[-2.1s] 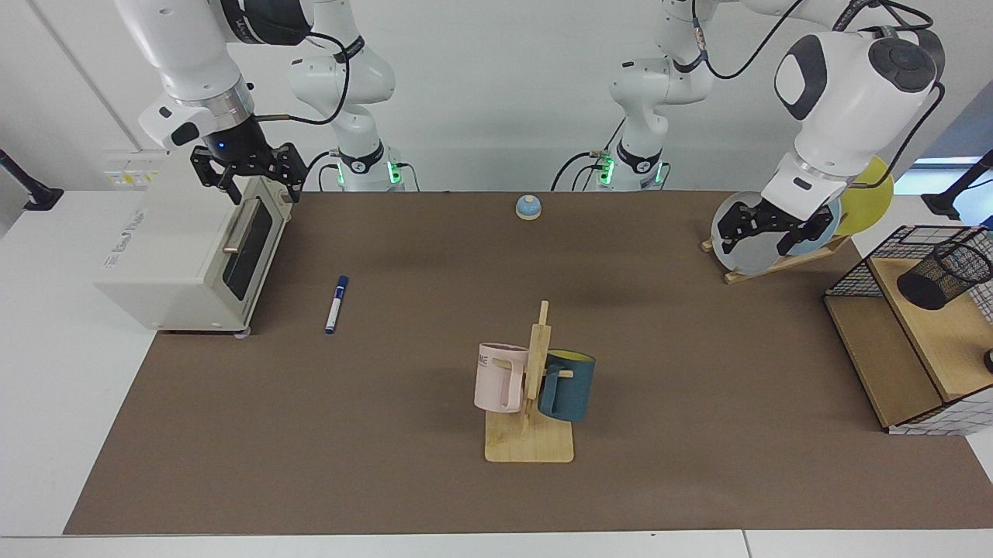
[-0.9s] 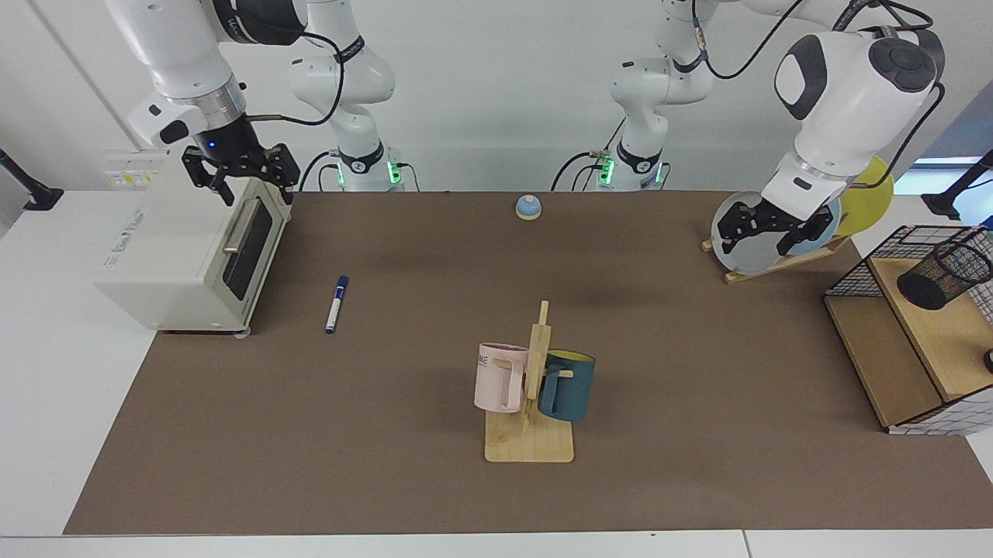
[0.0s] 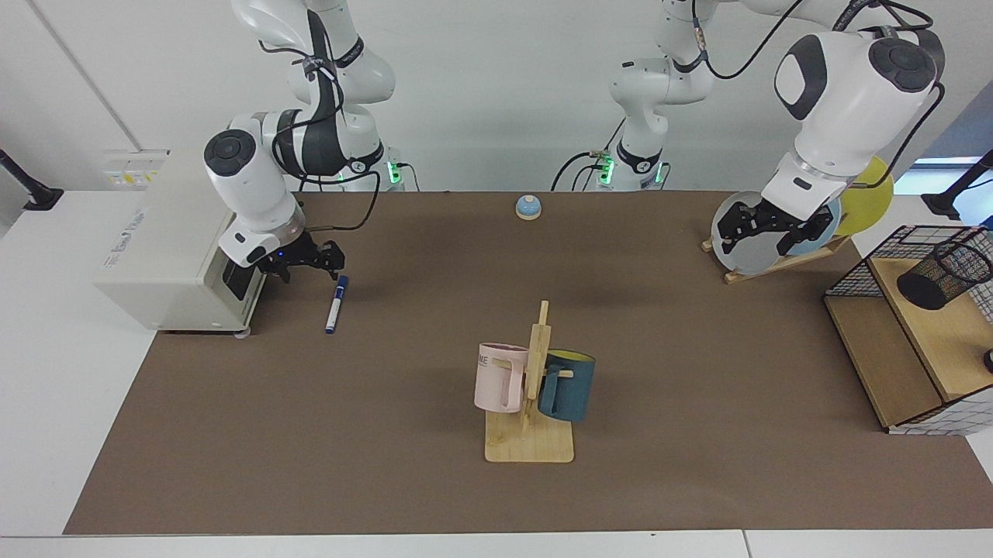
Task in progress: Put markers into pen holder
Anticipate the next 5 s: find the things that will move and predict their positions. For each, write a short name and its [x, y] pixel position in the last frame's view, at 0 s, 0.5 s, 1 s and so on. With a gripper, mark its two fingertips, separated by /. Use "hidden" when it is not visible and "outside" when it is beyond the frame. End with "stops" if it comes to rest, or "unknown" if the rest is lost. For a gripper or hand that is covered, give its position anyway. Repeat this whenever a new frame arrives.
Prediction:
blue and white marker: [335, 304] [335, 304] [335, 304] [335, 304] [335, 304] [338, 302] [366, 294] [421, 282] [506, 268] [567, 251] [596, 234]
robot's left gripper: [727, 251]/[779, 252] [727, 251]/[779, 252] [727, 251]/[779, 252] [727, 251]/[779, 252] [727, 251]/[779, 252] [727, 251]/[779, 252] [727, 251]/[779, 252] [721, 244]/[774, 254] [699, 229]/[749, 254] [680, 215]/[714, 254] [660, 223]/[672, 259]
robot's right gripper: [291, 281]/[335, 278] [298, 292]/[342, 290] [306, 304]/[348, 303] [315, 300]/[354, 305] [317, 305]/[354, 309] [332, 310]/[341, 312] [370, 293]/[377, 298] [419, 284]/[422, 292] [497, 273]/[497, 282] [568, 255]/[567, 264] [589, 240]/[590, 248]

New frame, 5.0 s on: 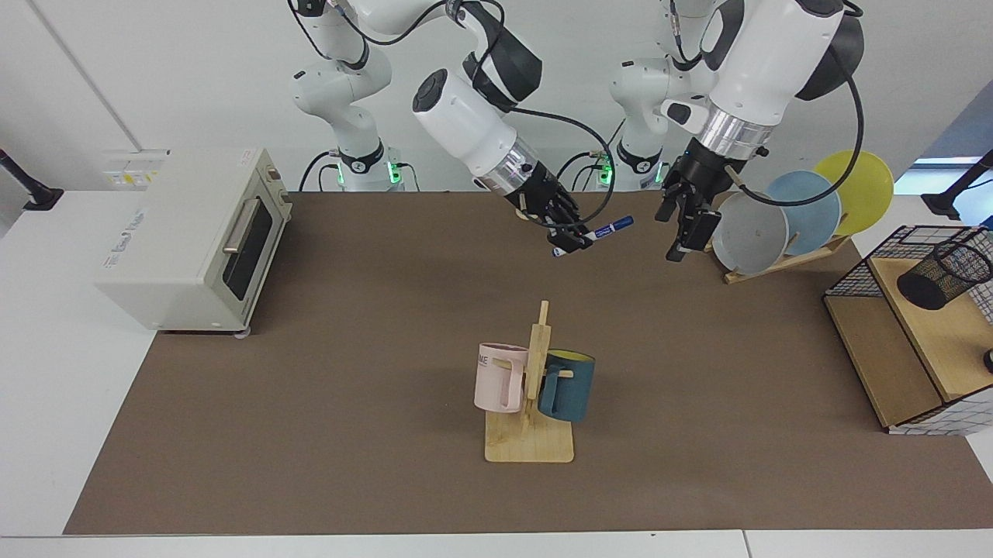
blue and white marker: [596, 234] [590, 231] [587, 232] [585, 233] [586, 233] [589, 235] [652, 250] [763, 253] [893, 245] [979, 256] hidden
robot's left gripper: [660, 222]/[671, 259] [632, 218]/[638, 256] [628, 202]/[639, 243] [608, 208]/[617, 236] [608, 222]/[610, 229] [611, 223]/[613, 230] [674, 233]/[679, 241] [787, 233]/[795, 240] [922, 207]/[931, 214] outside outside
robot's right gripper: [589, 240]/[590, 248] [585, 235]/[588, 242] [581, 237]/[583, 245] [582, 237]/[584, 244] [582, 236]/[584, 244] [573, 230]/[581, 252] [462, 239]/[498, 258] [342, 254]/[389, 257] [276, 231]/[329, 233] [229, 187]/[287, 187] [232, 185]/[291, 183]

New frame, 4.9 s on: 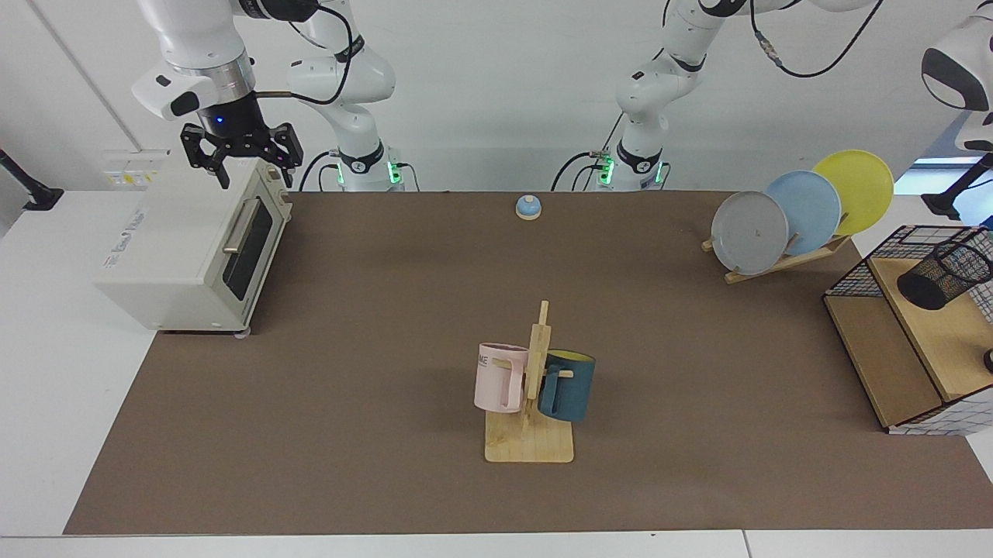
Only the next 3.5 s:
blue and white marker: hidden [972, 249] [957, 284] [949, 277] stops
robot's left gripper: outside outside [972, 207]/outside [855, 237]/[899, 273] [729, 256]/[783, 278] [715, 256]/[769, 269] [730, 233]/[786, 240] [742, 223]/[795, 229]

